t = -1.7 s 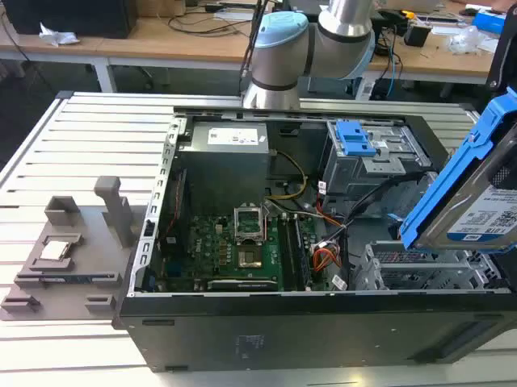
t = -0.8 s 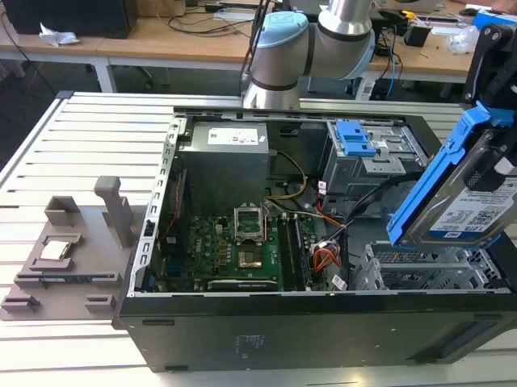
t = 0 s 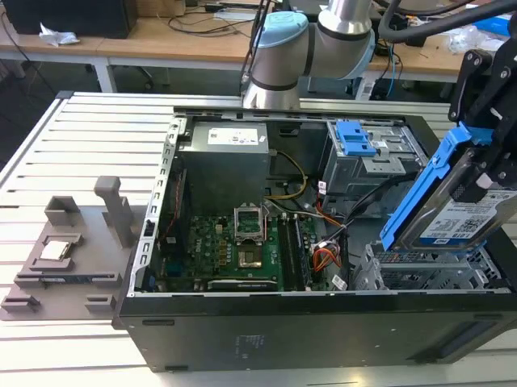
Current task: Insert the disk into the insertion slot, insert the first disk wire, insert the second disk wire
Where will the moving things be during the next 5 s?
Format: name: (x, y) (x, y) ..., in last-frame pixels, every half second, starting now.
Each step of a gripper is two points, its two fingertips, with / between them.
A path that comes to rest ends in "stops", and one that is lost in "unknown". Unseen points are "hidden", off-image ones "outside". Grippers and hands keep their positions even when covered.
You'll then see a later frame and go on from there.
hard disk in blue caddy: (470, 193) (463, 204) (456, 212) (452, 218) (447, 224) (442, 230) (435, 239) (423, 253) (411, 267) (399, 281) (399, 281)
gripper: (451, 174)/(465, 195) (444, 184)/(457, 204) (439, 191)/(451, 211) (434, 198)/(446, 219) (427, 209)/(438, 229) (425, 213)/(435, 233) (424, 210)/(437, 235) (425, 213)/(435, 233) (430, 222)/(430, 223) stops

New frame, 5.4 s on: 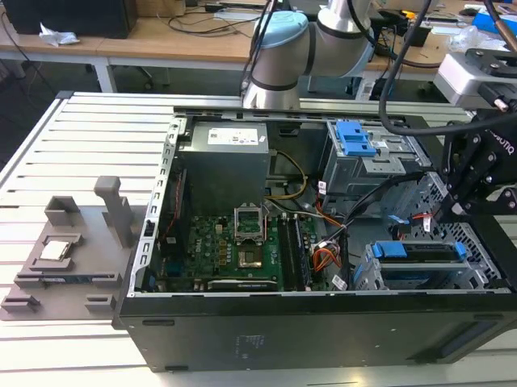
gripper: (444, 218)/(445, 218) (449, 203)/(449, 204) (454, 202)/(454, 203) (453, 201)/(456, 205) (450, 198)/(461, 214) (449, 202)/(462, 218) (453, 208)/(466, 223) (453, 208)/(467, 223) (458, 214)/(461, 218) (458, 214)/(461, 218) (449, 214)/(452, 218)

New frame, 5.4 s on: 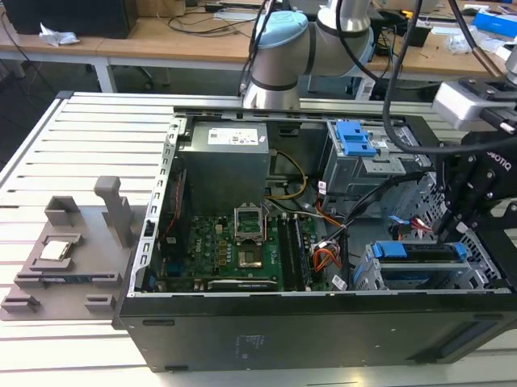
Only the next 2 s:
gripper: (447, 233)/(451, 237) (444, 238)/(447, 243) (438, 236)/(440, 240) stops

